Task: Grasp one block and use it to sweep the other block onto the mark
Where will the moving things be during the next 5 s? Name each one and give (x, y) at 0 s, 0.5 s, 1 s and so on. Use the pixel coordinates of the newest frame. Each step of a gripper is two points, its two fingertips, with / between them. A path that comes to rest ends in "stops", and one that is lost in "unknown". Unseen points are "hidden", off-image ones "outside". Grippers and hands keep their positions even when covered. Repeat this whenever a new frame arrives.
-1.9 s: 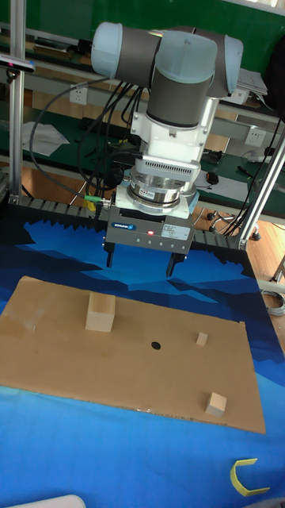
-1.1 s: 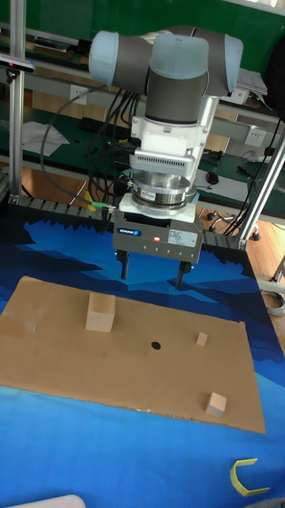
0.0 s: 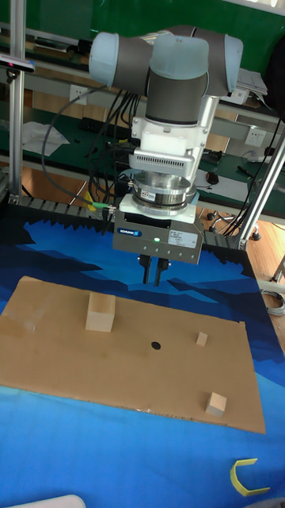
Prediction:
gripper: (146, 283)/(157, 286) (142, 277)/(149, 279) (140, 275)/(147, 277) (138, 274)/(146, 275) (142, 278)/(150, 279) (142, 279)/(150, 281) (142, 280)/(149, 282) (141, 281)/(148, 283) stops

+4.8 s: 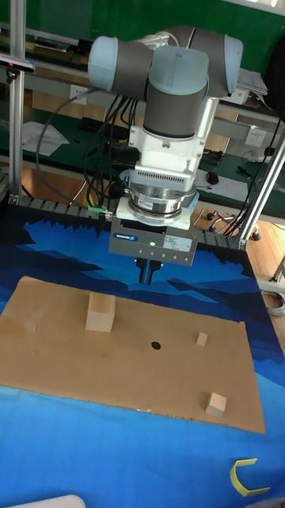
gripper: (141, 283)/(148, 284) (141, 283)/(148, 284) (137, 281)/(145, 282) (134, 277)/(141, 279) (132, 269)/(139, 270) (127, 263)/(135, 265) (119, 262)/(126, 264) (100, 260)/(107, 262) (89, 264)/(96, 267) (113, 293)/(120, 295) (132, 316)/(139, 318)

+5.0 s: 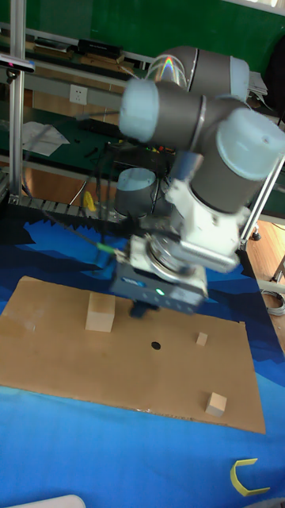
gripper: (132, 316)/(139, 318) (192, 364)/(199, 366) (214, 385)/(225, 390) (212, 389)/(229, 397) (210, 392)/(233, 404) (207, 394)/(232, 407) (205, 396)/(229, 408) (204, 398)/(229, 410) stops

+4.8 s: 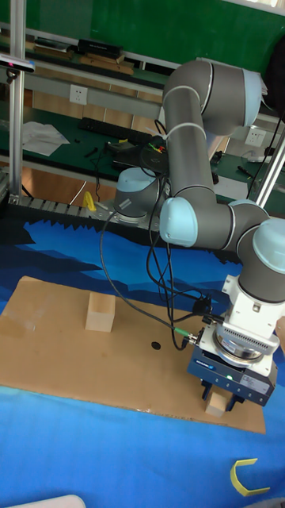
medium wooden block: (216, 404) (216, 404) (216, 404) (217, 402) (220, 399) (222, 396) (234, 383) (249, 367) (255, 345) (260, 321) (249, 322)
gripper: (204, 400)/(228, 411) (203, 401)/(227, 412) (202, 403)/(226, 414) (204, 402)/(227, 412) (208, 399)/(229, 408) (213, 396)/(230, 404) (225, 384)/(243, 391) (239, 368)/(259, 374) (246, 347)/(266, 351) (251, 323)/(270, 325) (242, 326)/(258, 325)

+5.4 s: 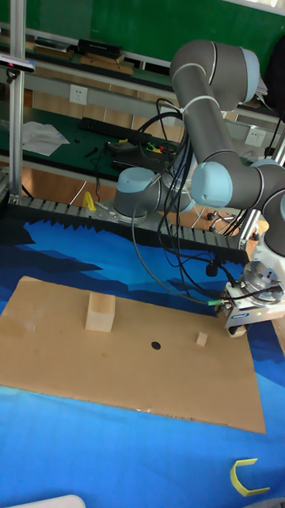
medium wooden block: (237, 328) (225, 333) (218, 333) (213, 332) (210, 331) (217, 333) (216, 335) (207, 337) (206, 337) (204, 337) (198, 337)
small wooden block: (202, 339) (202, 339) (200, 339) (198, 340) (196, 341) (196, 341) (195, 341) (190, 341) (183, 342) (176, 342) (173, 342)
gripper: (232, 333)/(246, 329) (220, 339)/(235, 333) (213, 339)/(228, 334) (208, 338)/(223, 333) (205, 337)/(220, 332) (212, 339)/(227, 334) (210, 341)/(226, 336) (202, 342)/(217, 337) (200, 342)/(216, 337) (198, 342)/(214, 337) (192, 343)/(208, 338)

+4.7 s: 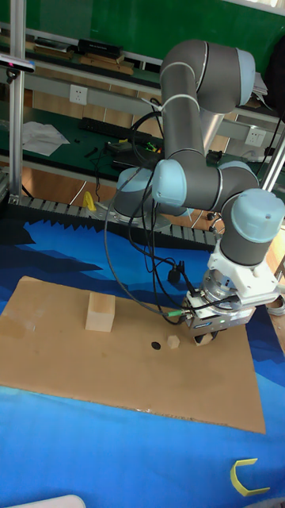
medium wooden block: (204, 337) (194, 338) (192, 335) (191, 332) (190, 329) (184, 334) (180, 336) (179, 337) (177, 338) (176, 338) (174, 339)
small wooden block: (173, 342) (173, 342) (171, 342) (169, 342) (167, 341) (167, 341) (166, 342) (164, 342) (163, 343) (161, 343) (159, 344)
gripper: (198, 342)/(213, 337) (188, 343)/(204, 339) (187, 341)/(202, 336) (186, 338)/(201, 333) (184, 336)/(199, 330) (178, 339)/(194, 334) (175, 341)/(191, 336) (173, 342)/(189, 337) (172, 343)/(187, 338) (170, 344)/(186, 339) (168, 344)/(184, 339)

